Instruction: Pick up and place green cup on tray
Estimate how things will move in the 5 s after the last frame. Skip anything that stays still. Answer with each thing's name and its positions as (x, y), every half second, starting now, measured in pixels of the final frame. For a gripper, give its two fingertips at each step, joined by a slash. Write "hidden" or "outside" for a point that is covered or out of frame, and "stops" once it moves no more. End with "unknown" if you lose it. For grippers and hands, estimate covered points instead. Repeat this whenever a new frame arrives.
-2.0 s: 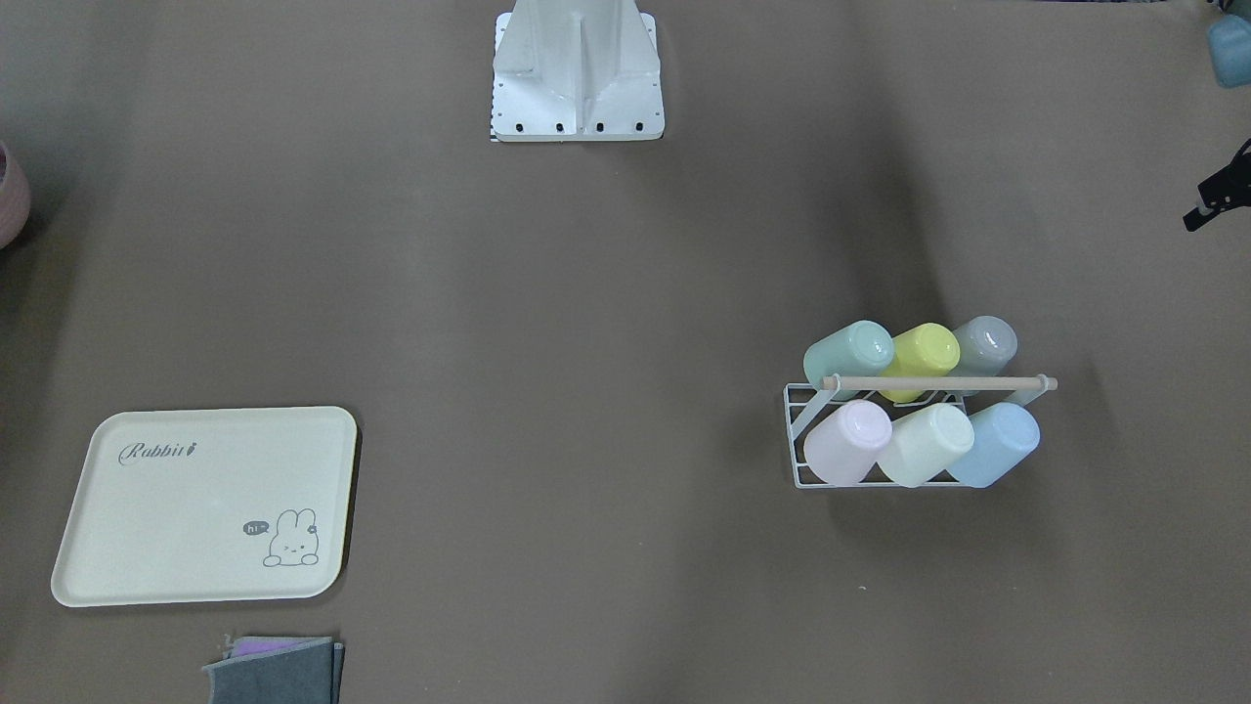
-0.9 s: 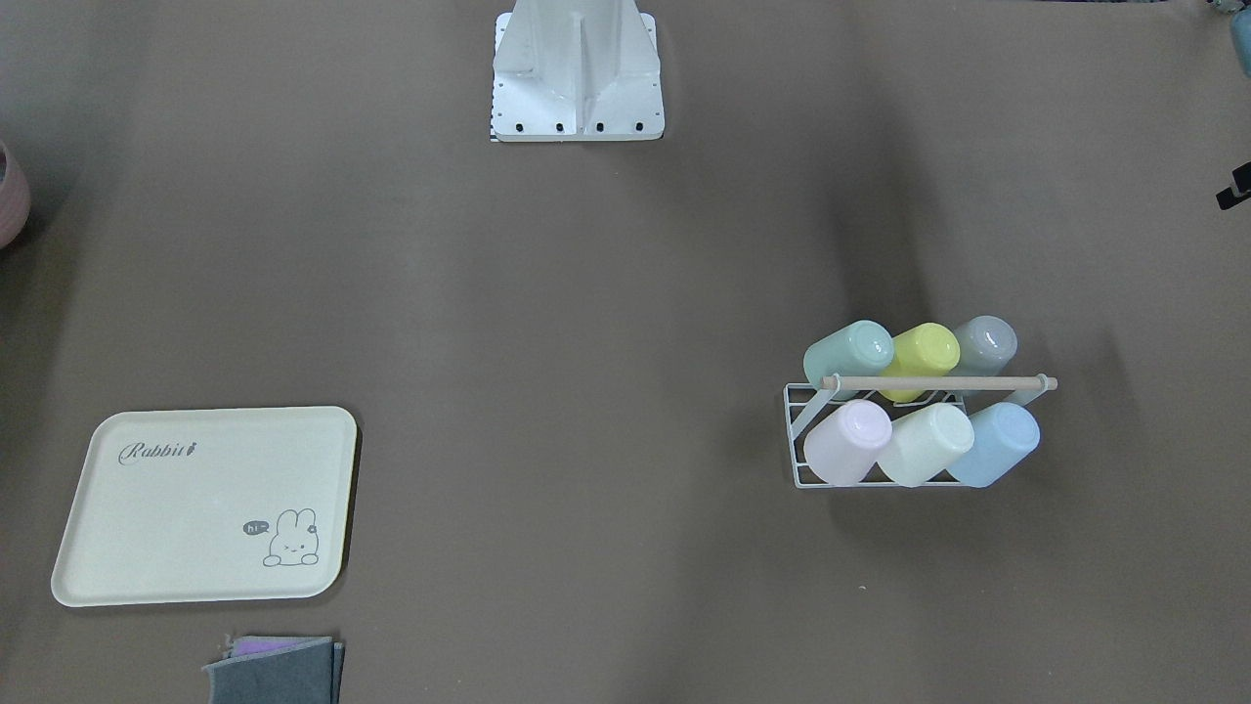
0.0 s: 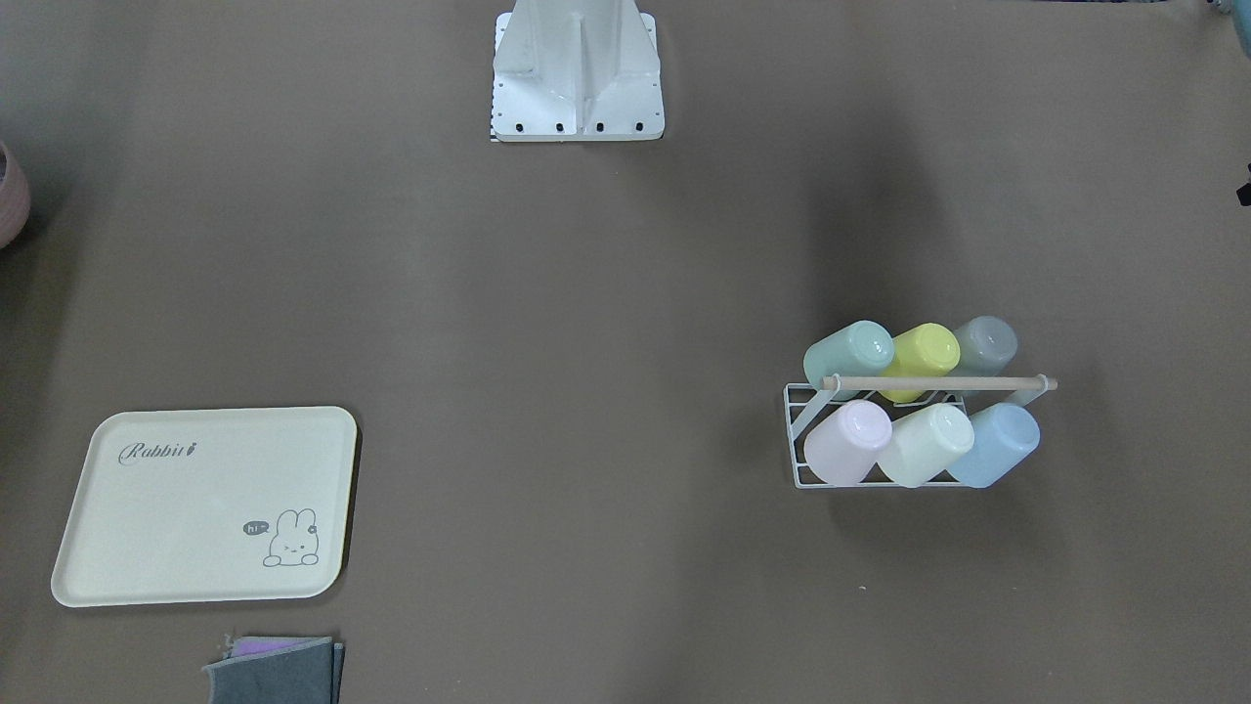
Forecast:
robot's left gripper: outside/(1246, 200) outside/(1243, 197) outside/(1240, 198) outside/(1173, 209) (1152, 261)/(1069, 236) (1062, 266)/(977, 233) (974, 282)/(894, 243) (873, 278)/(812, 237) (863, 303)/(833, 251) (851, 323)/(847, 266) (833, 352)/(836, 295)
robot's right gripper: outside outside outside outside outside outside (52, 454)/outside (83, 496)/(5, 499) (99, 495)/(26, 500) (106, 492)/(46, 497) (102, 493)/(59, 496)

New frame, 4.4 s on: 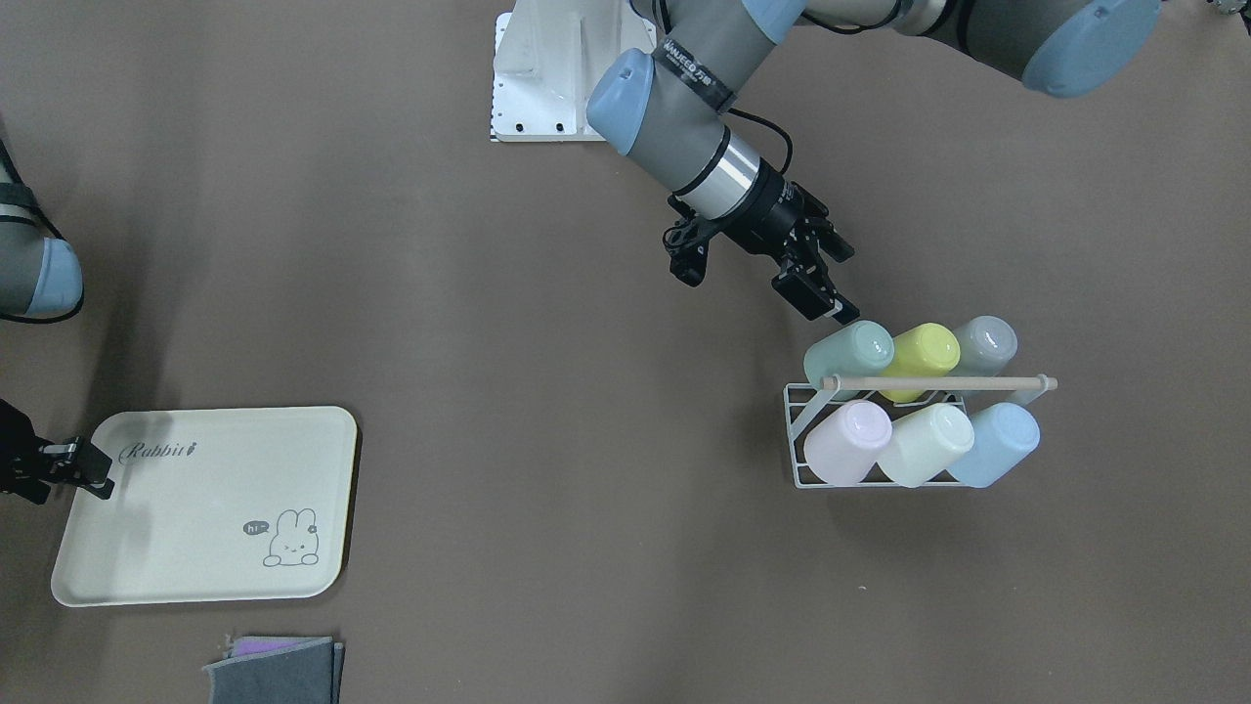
cream rabbit tray: (207, 505) (207, 505) (207, 505) (207, 505) (207, 505) (198, 510) (187, 520) (172, 541) (194, 551) (293, 538) (421, 517)
robot's left gripper: (853, 318)/(849, 261) (837, 352)/(838, 296) (815, 337)/(833, 280) (815, 344)/(840, 286) (805, 363)/(831, 307) (801, 375)/(832, 320) (813, 382)/(845, 329) (824, 388)/(856, 336) (837, 395)/(868, 345) (855, 402)/(886, 352) (867, 400)/(890, 361)
robot's right gripper: (106, 492)/(45, 497) (102, 493)/(58, 497) (102, 491)/(64, 494) (97, 492)/(68, 494) (93, 493)/(71, 494) (80, 497)/(74, 498) (49, 512)/(45, 513) (23, 528)/(18, 529) (54, 537)/(50, 537) (172, 525)/(168, 526) (312, 500)/(309, 500)

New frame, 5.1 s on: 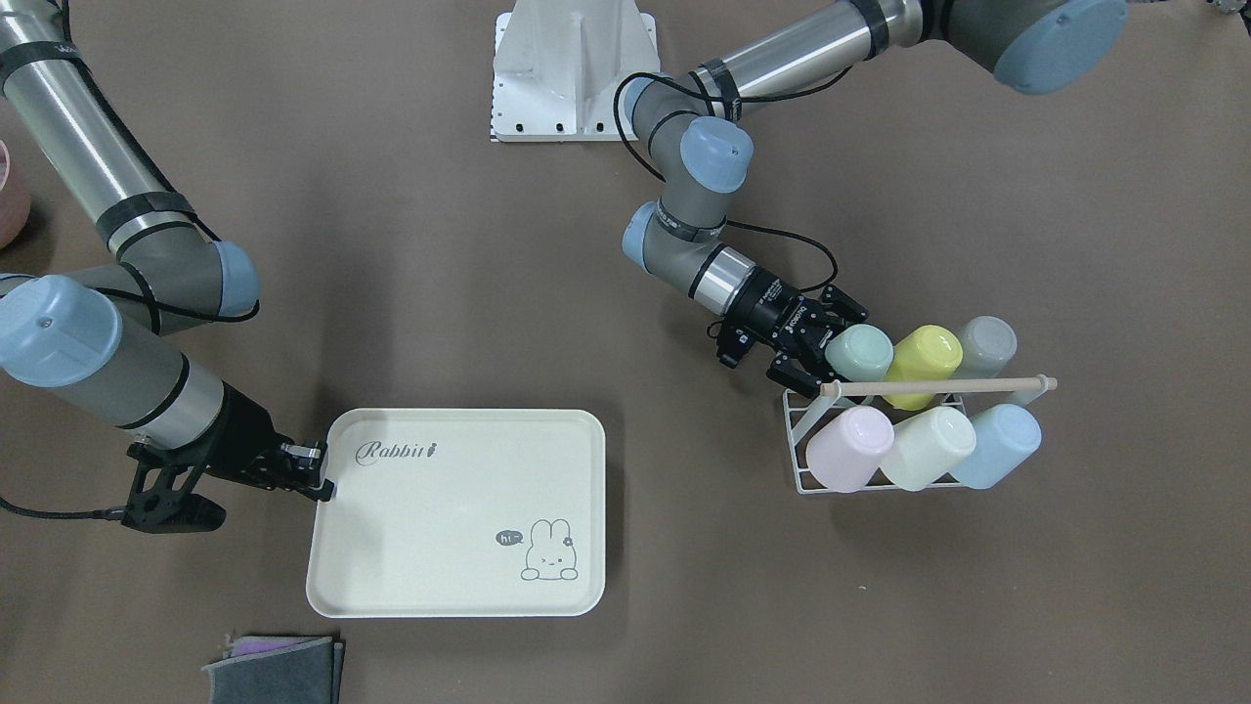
green cup: (856, 356) (866, 323) (871, 288) (860, 250) (782, 265) (697, 291) (633, 330) (604, 351) (575, 371) (551, 390) (548, 394)
cream rabbit tray: (457, 510) (490, 508) (521, 500) (546, 478) (557, 465) (565, 457) (569, 465) stops
robot's left gripper: (867, 399)/(891, 360) (876, 373)/(900, 331) (892, 319)/(914, 275) (859, 271)/(853, 244) (786, 282)/(756, 272) (741, 299)/(701, 296) (675, 345)/(623, 343) (620, 385)/(561, 376) (598, 419)/(540, 409) (574, 423)/(518, 413) (573, 426)/(519, 419)
robot's right gripper: (328, 494)/(324, 494) (356, 486)/(353, 486) (401, 469)/(397, 469) (430, 448)/(427, 448) (430, 446)/(427, 447) (437, 449)/(434, 449) (442, 454)/(439, 455) (457, 448)/(438, 449) (460, 446)/(397, 450) (346, 469)/(274, 470) (219, 399)/(123, 401)

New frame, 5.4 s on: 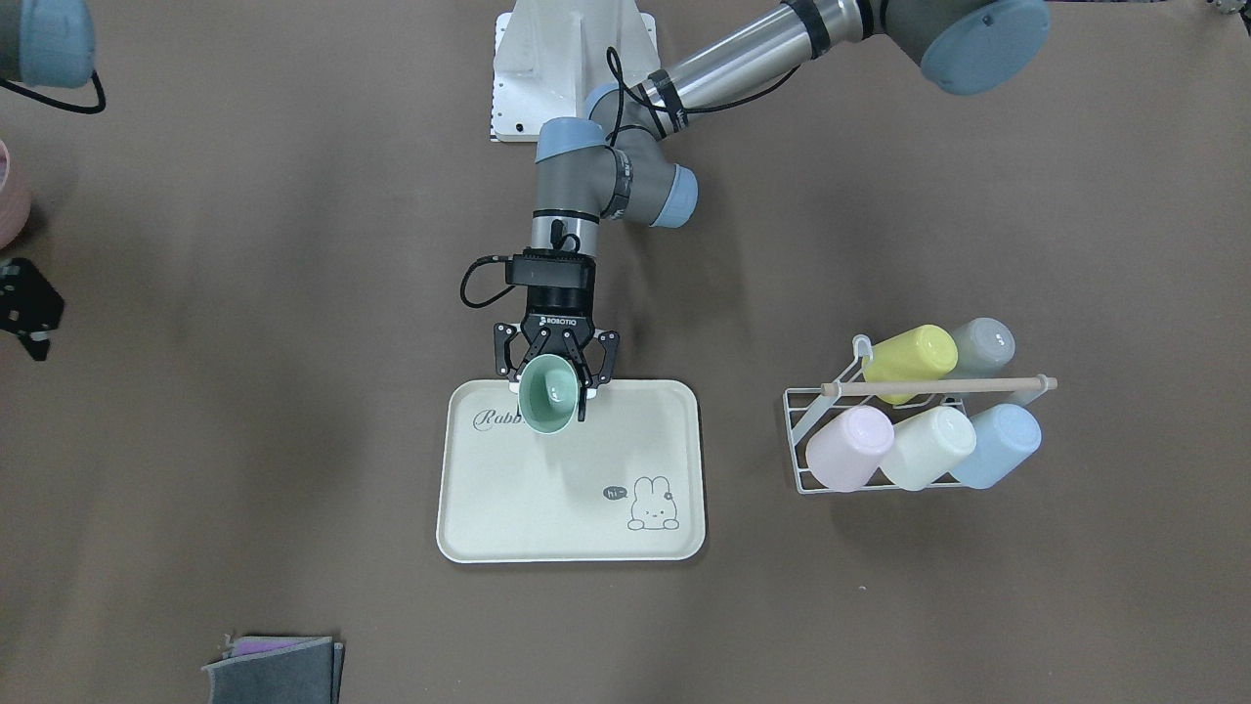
green cup: (549, 395) (564, 428) (578, 460) (579, 466) (575, 457) (573, 445) (571, 434) stops
robot's left gripper: (576, 423)/(523, 418) (589, 444)/(535, 440) (613, 490)/(558, 487) (606, 492)/(552, 492) (606, 482)/(553, 483) (604, 476)/(552, 478) (607, 456)/(534, 457) (599, 438)/(523, 435) (593, 433)/(516, 420) (564, 441)/(483, 418) (675, 545)/(583, 510)
robot's right gripper: (39, 353)/outside outside outside outside outside outside outside outside outside outside outside

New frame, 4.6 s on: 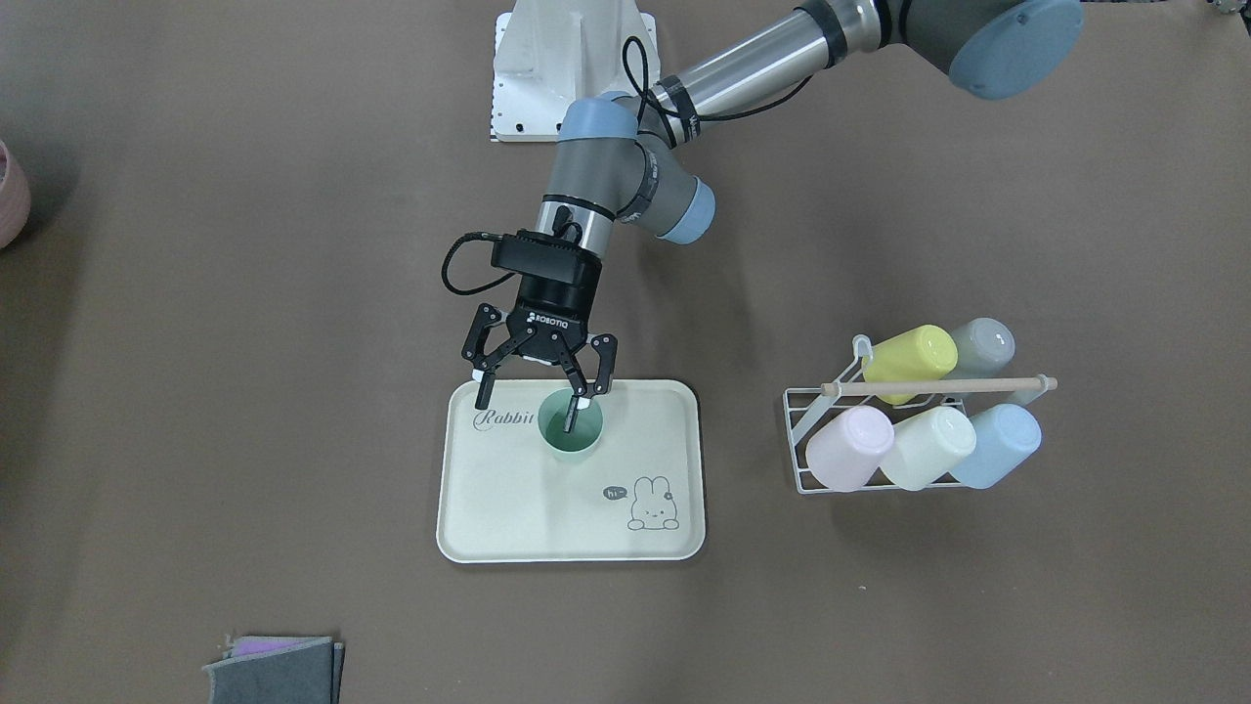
robot's left gripper: (566, 449)/(485, 425) (709, 557)/(615, 522) (997, 534)/(889, 510) outside/(1203, 434) outside outside outside outside outside outside outside

